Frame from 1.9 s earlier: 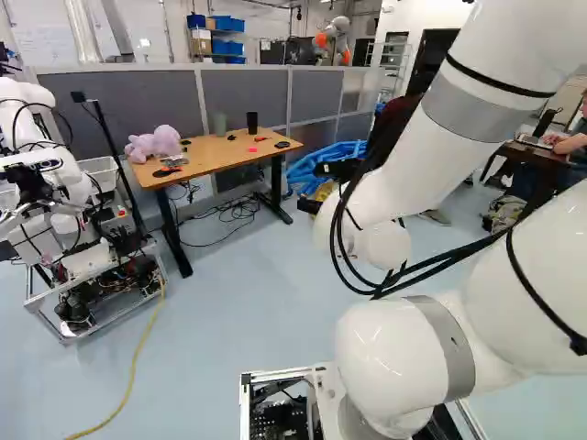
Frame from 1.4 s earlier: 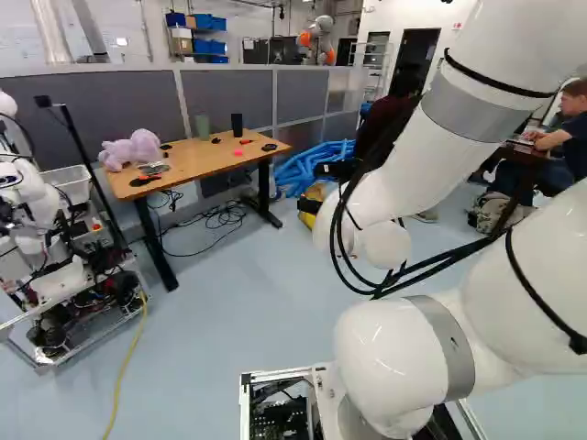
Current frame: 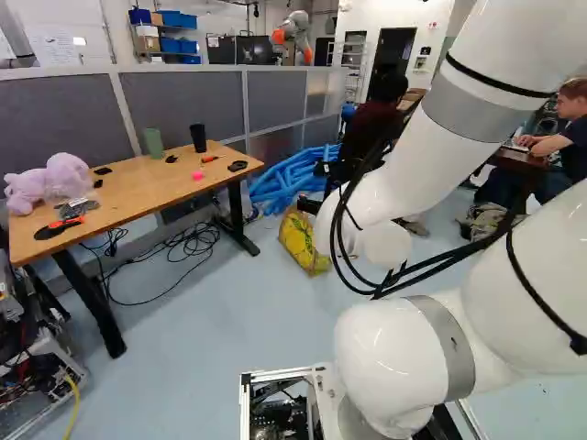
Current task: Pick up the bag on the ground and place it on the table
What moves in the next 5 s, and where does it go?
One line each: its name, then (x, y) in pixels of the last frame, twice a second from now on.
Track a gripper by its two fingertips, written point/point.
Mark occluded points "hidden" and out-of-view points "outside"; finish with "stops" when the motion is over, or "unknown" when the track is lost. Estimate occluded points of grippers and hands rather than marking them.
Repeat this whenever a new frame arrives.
yellow lemon-print tote bag: (304, 242) (303, 251) (301, 261) (301, 269) (302, 278) (304, 286) (305, 295) (305, 305) (305, 311) stops

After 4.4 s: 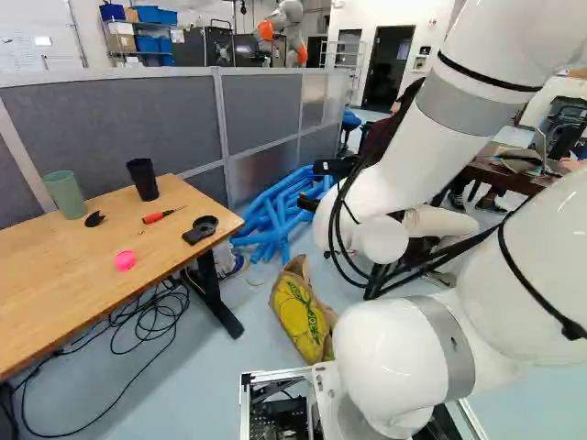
robot's right gripper: (303, 196)/(343, 195) (303, 198)/(341, 197) (304, 201)/(340, 201) (303, 204)/(338, 205) (302, 206)/(335, 209) (300, 210)/(332, 215) (298, 218)/(329, 224) (298, 225)/(328, 230) (297, 232)/(327, 237) (297, 238)/(326, 243) (296, 245)/(325, 248)

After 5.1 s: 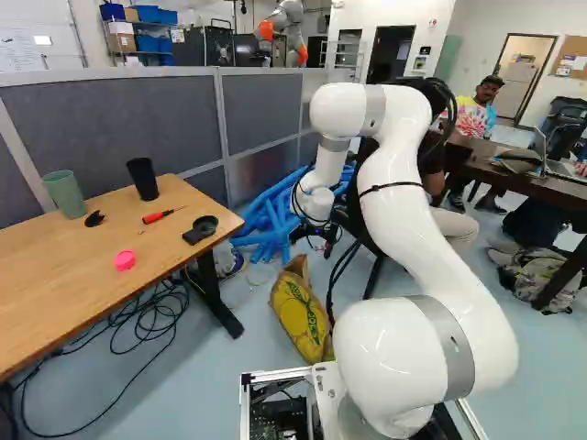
robot's right gripper: (296, 247)/(325, 248) (296, 256)/(323, 251) (297, 265)/(320, 253) (296, 271)/(319, 258) (296, 276)/(318, 263) (296, 281)/(318, 268) (295, 286)/(317, 273) (295, 291)/(316, 278) (295, 295)/(315, 282) (301, 293)/(309, 288) (304, 287)/(306, 286)

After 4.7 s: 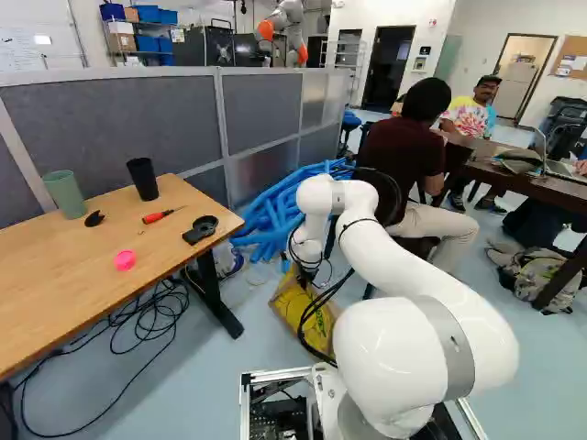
yellow lemon-print tote bag: (306, 313) (309, 309) (310, 304) (311, 300) (312, 296) (312, 293) (310, 289) (310, 284) (311, 278) (311, 272) (311, 266)
robot's right gripper: (304, 290)/(306, 288) (305, 285)/(307, 284) (305, 280)/(307, 279) (306, 275)/(308, 274) (306, 270)/(308, 269) (307, 265)/(309, 264) (307, 259)/(310, 259) (308, 254)/(311, 253) (309, 248)/(311, 248) (309, 242)/(311, 242) (308, 236)/(311, 235)

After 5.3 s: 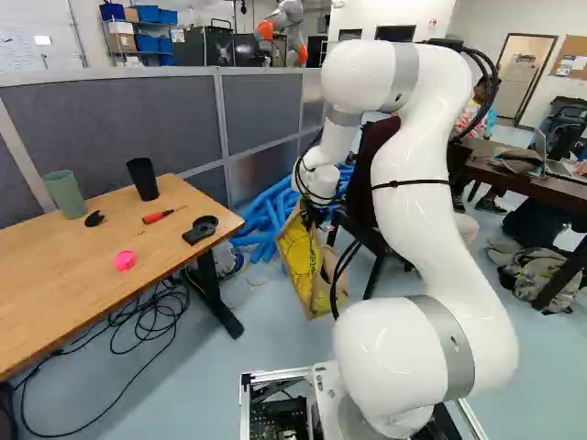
yellow lemon-print tote bag: (310, 262) (310, 258) (310, 252) (310, 246) (311, 241) (311, 235) (312, 229) (312, 222) (313, 215) (314, 208) (315, 200)
robot's right gripper: (308, 232)/(311, 232) (307, 227)/(310, 227) (307, 222)/(309, 222) (306, 217)/(309, 216) (306, 211)/(309, 211) (306, 205)/(309, 205) (306, 199)/(309, 199) (305, 193)/(308, 193) (304, 186)/(307, 186) (303, 179)/(307, 179) (303, 172)/(306, 172)

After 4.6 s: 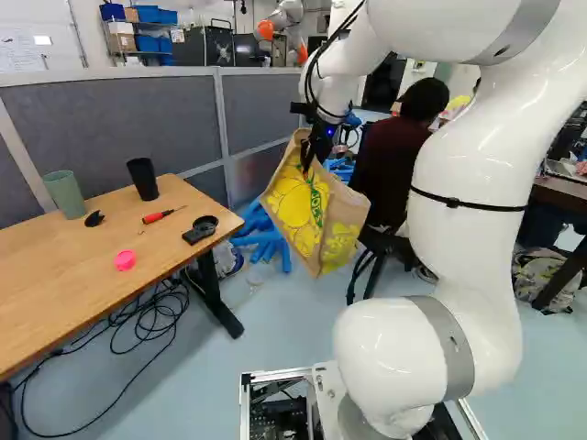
yellow lemon-print tote bag: (314, 206) (315, 199) (316, 191) (318, 185) stops
robot's right gripper: (303, 178)/(307, 178) (303, 171)/(306, 171) (302, 163)/(306, 163) (302, 155)/(306, 155) stops

